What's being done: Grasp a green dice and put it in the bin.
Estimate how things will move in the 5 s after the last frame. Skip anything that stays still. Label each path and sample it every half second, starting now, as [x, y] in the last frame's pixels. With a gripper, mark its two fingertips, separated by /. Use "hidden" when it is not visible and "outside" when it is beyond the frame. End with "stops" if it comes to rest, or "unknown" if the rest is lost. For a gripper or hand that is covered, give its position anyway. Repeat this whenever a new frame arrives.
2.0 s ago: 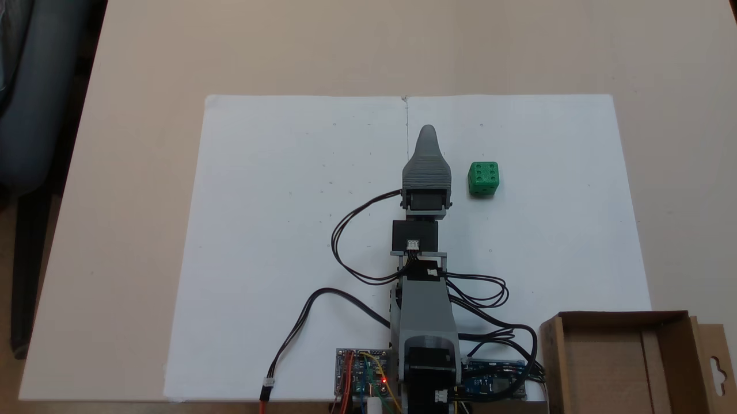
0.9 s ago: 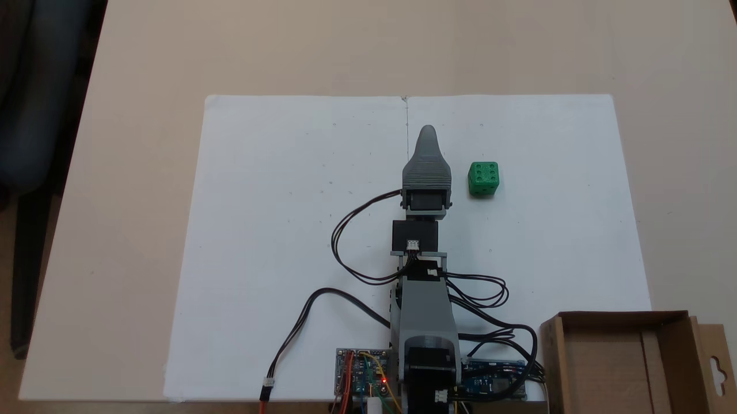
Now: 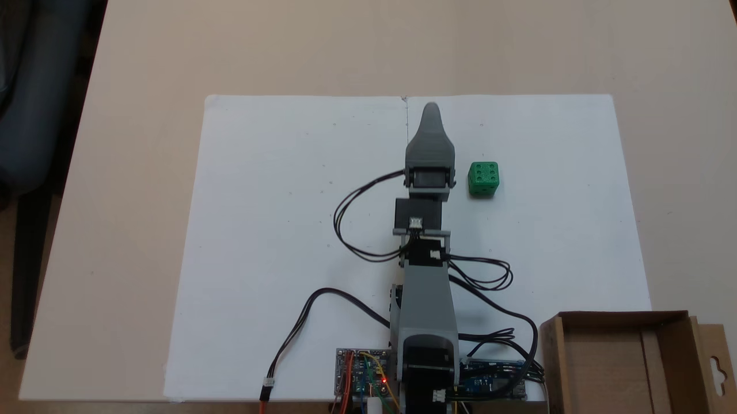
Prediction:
gray robot gripper: [432, 103]/[431, 112] [449, 64]/[448, 74] [421, 129]/[423, 137] [444, 173]/[443, 182] [457, 182]/[455, 192] [471, 178]/[468, 189] [478, 164]/[471, 186] [491, 155]/[477, 190] [503, 154]/[485, 193] [498, 161]/[480, 201] [495, 163]/[477, 202]

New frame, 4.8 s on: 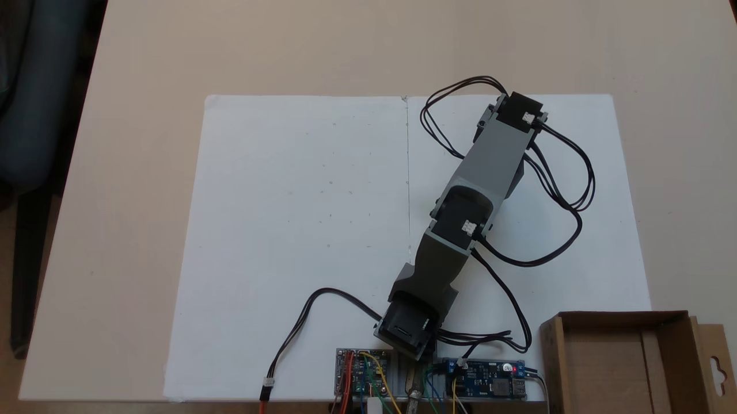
gray robot gripper: [496, 164]/[478, 204] [494, 161]/[477, 200] [493, 160]/[477, 198] [492, 161]/[477, 197] [490, 165]/[478, 194] [488, 169]/[479, 191] [496, 177]/[486, 197] [541, 209]/[526, 225] [587, 242]/[567, 252] [624, 278]/[598, 283] [651, 320]/[615, 319]

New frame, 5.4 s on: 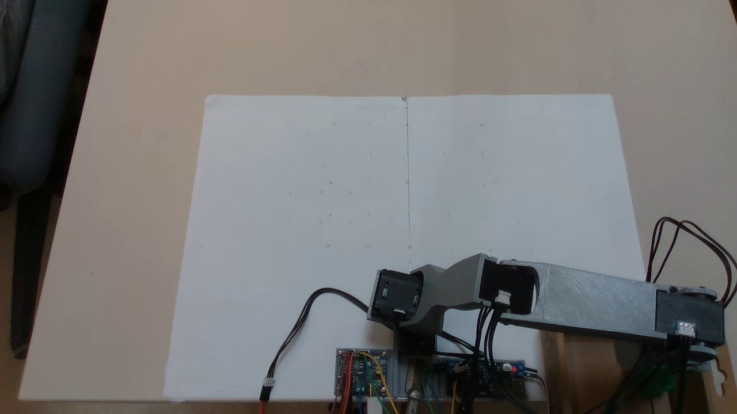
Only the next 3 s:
green dice: [655, 377] [605, 389] stops
gray robot gripper: [673, 354]/[629, 348] [633, 217]/[589, 242] [533, 99]/[507, 149] [462, 99]/[453, 134] [432, 149]/[431, 159] [422, 153]/[422, 161] [423, 133]/[422, 141]

